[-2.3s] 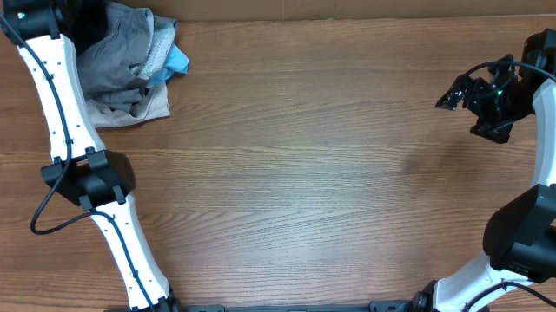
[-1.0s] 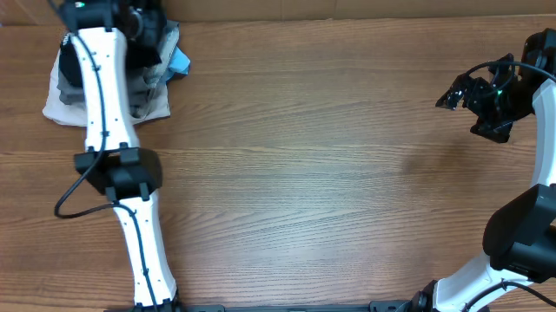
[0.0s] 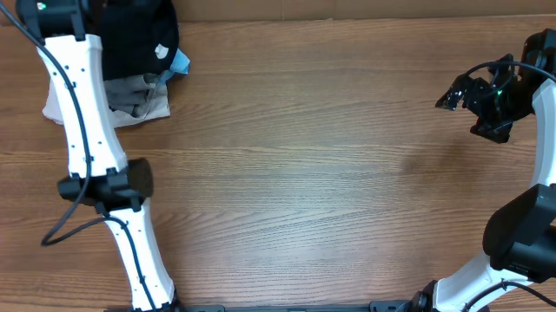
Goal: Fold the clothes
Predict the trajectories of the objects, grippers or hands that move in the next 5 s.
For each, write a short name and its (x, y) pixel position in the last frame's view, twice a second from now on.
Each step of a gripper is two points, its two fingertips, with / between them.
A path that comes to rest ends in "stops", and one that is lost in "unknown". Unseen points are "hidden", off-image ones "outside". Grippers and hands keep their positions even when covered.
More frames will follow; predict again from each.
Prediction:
robot's left gripper: outside (100, 48)/(138, 44) (98, 45)/(136, 41) outside outside stops
robot's right gripper: (437, 106)/(471, 129) (437, 106)/(471, 130) (437, 105)/(471, 128) (464, 69)/(505, 91) (506, 67)/outside (519, 80)/outside (493, 64)/outside (438, 98)/(495, 93) (400, 150)/(449, 139) (396, 167)/(443, 159) (401, 172)/(448, 163)

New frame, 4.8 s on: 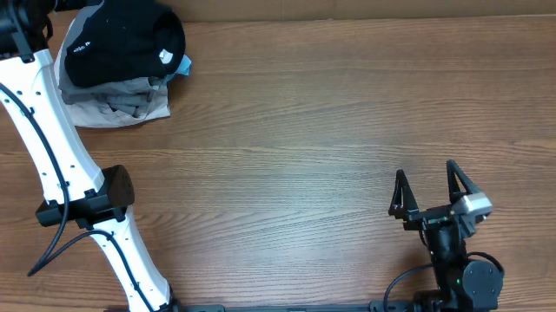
robot's left gripper: outside outside outside outside outside outside (38, 30)/(104, 24) (102, 150)/(161, 148) (145, 153)/(198, 165) (146, 174)/(195, 179) (150, 182)/(197, 185)
robot's right gripper: (400, 171)/(448, 162) (406, 172)/(455, 162) (396, 173)/(442, 166) (389, 179)/(432, 174) stops

